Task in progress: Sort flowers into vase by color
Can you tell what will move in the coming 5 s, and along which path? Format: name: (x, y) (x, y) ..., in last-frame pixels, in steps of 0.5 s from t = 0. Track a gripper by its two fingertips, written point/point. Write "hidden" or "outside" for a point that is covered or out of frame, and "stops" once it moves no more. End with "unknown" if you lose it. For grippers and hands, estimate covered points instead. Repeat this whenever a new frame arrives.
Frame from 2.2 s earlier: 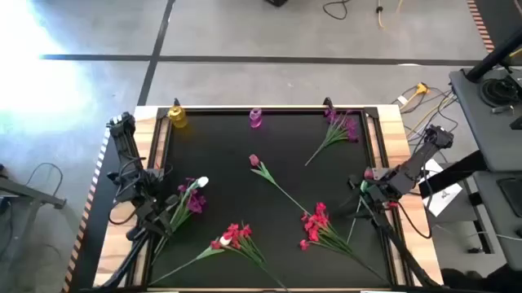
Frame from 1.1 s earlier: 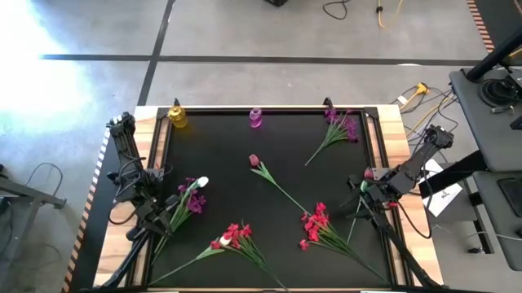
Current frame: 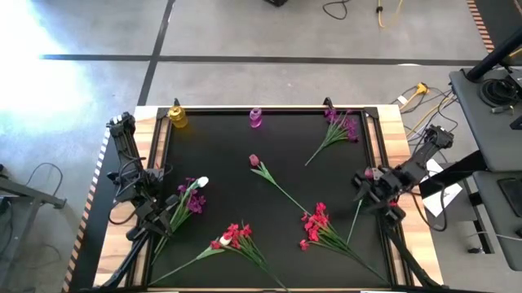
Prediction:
pink tulip: (272, 179) (272, 179) (272, 179) (272, 179) (272, 180) (267, 152) (252, 81) (259, 74) (258, 79) (255, 93) (260, 103)
right gripper: (353, 201)/(365, 212) (330, 195)/(335, 205) (300, 188)/(300, 202) (274, 179)/(269, 195) (267, 177)/(260, 187) (262, 148)/(260, 152) (253, 78)/(251, 81) (259, 72)/(258, 76) (259, 78)/(258, 81) (260, 92)/(252, 98) (290, 122)/(280, 136)

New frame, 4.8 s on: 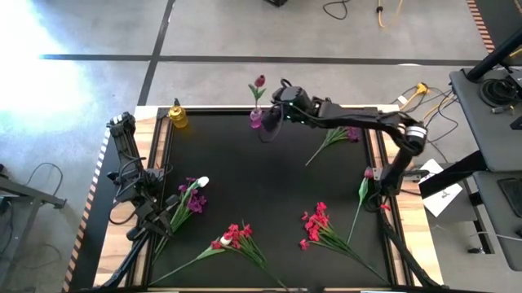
pink tulip: (258, 95) (253, 108) (242, 111) stops
purple flower bunch: (337, 131) (337, 131) (335, 131) (330, 130) (298, 102) (275, 80) (258, 78) (257, 79) (252, 90) (247, 98) (247, 99)
right gripper: (273, 106)/(263, 119) (309, 132)/(297, 143) (325, 135)/(314, 140) (329, 133)/(325, 135) (297, 106)/(294, 109) (273, 83)/(272, 86) (256, 79)/(254, 83) (254, 82)/(253, 86) (255, 92)/(253, 98) (264, 90)/(255, 102) (272, 104)/(265, 116)

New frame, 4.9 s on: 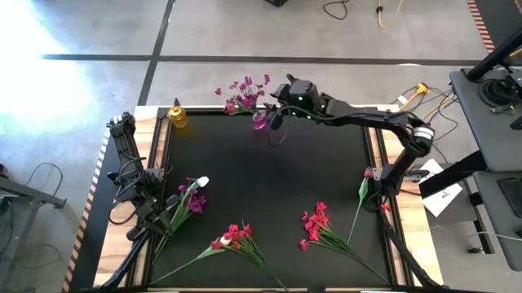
left gripper: (167, 237)/(171, 234) (167, 237)/(171, 234) (167, 237)/(171, 234) (167, 237)/(171, 234) (167, 237)/(171, 234) (176, 201)/(180, 196) (182, 204)/(190, 198) (183, 210)/(196, 206) (179, 208)/(189, 211) (180, 203)/(187, 208) (182, 202)/(186, 205)
right gripper: (272, 94)/(264, 104) (272, 147)/(267, 165) (265, 205)/(264, 228) (254, 228)/(254, 247) (259, 225)/(261, 244) (273, 212)/(273, 229) (275, 205)/(275, 221) (276, 201)/(277, 215) (276, 201)/(277, 215) (276, 201)/(277, 215) (281, 210)/(281, 224)

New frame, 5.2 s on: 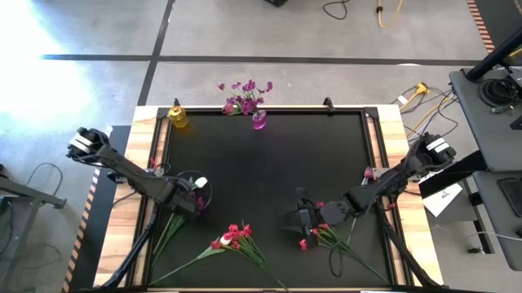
white tulip: (181, 207) (190, 203) (196, 140) (163, 87) (151, 79) (157, 73) (162, 77) (172, 84) (180, 83) stops
left gripper: (183, 202)/(185, 204) (193, 197)/(195, 200) (192, 148)/(196, 149) (163, 96)/(166, 96) (152, 88)/(155, 87) (159, 82)/(162, 81) (162, 82)/(166, 82) (168, 87)/(173, 87) (165, 89)/(181, 92) (178, 147)/(193, 152) (179, 200)/(195, 204)
right gripper: (282, 214)/(283, 228) (294, 222)/(295, 236) (307, 224)/(309, 237) (311, 228)/(313, 241) (314, 227)/(316, 240) (316, 225)/(318, 238) (316, 225)/(318, 238) (316, 225)/(318, 238) (316, 225)/(317, 238) (314, 225)/(316, 238) (311, 222)/(313, 236)

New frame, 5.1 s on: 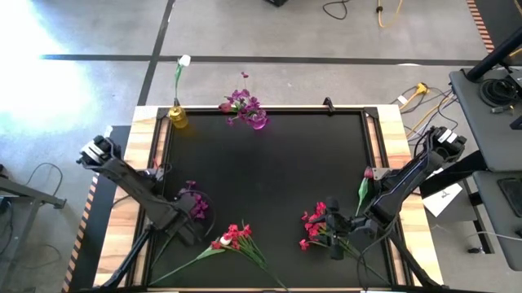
purple flower bunch: (186, 214) (186, 214) (217, 195) (256, 195) (278, 201) (286, 198) (292, 150) (281, 109) (269, 83) (262, 92) (269, 91)
left gripper: (179, 213)/(196, 218) (178, 215)/(188, 220) (203, 204)/(207, 203) (243, 205)/(243, 201) (270, 206)/(270, 202) (266, 212)/(265, 195) (235, 227)/(238, 209) (215, 237)/(223, 222) (201, 246)/(213, 232) (192, 255)/(204, 240) (208, 232)/(216, 217)
right gripper: (310, 221)/(312, 236) (310, 221)/(312, 236) (296, 217)/(297, 231) (283, 207)/(283, 224) (283, 202)/(283, 219) (288, 203)/(288, 210) (293, 159)/(292, 163) (280, 118)/(279, 122) (265, 90)/(264, 94) (263, 100)/(262, 104) (286, 116)/(279, 131)

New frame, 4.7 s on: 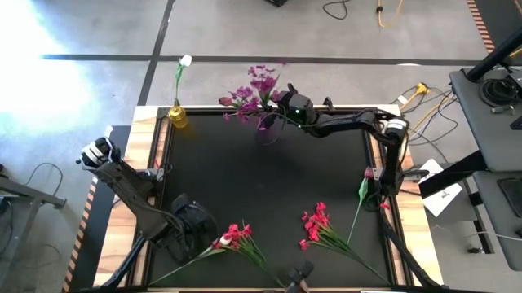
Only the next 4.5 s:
pink tulip: (361, 198) (361, 198) (361, 198) (361, 198) (361, 198) (350, 196) (336, 195) (328, 193) (329, 192) (295, 148)
left gripper: (192, 244)/(204, 230) (219, 223)/(224, 209) (239, 211)/(239, 198) (248, 213)/(249, 201) (258, 215)/(258, 205) (259, 215)/(259, 206) (258, 215)/(258, 206) (254, 213)/(254, 205) (246, 222)/(247, 214) (245, 224)/(247, 216)
right gripper: (274, 95)/(267, 108) (293, 129)/(288, 146) (313, 156)/(310, 174) (332, 172)/(333, 184) (352, 188)/(357, 195) (345, 189)/(348, 194) (332, 186)/(331, 190) (325, 180)/(319, 184) (325, 179)/(321, 182) (291, 138)/(288, 140)

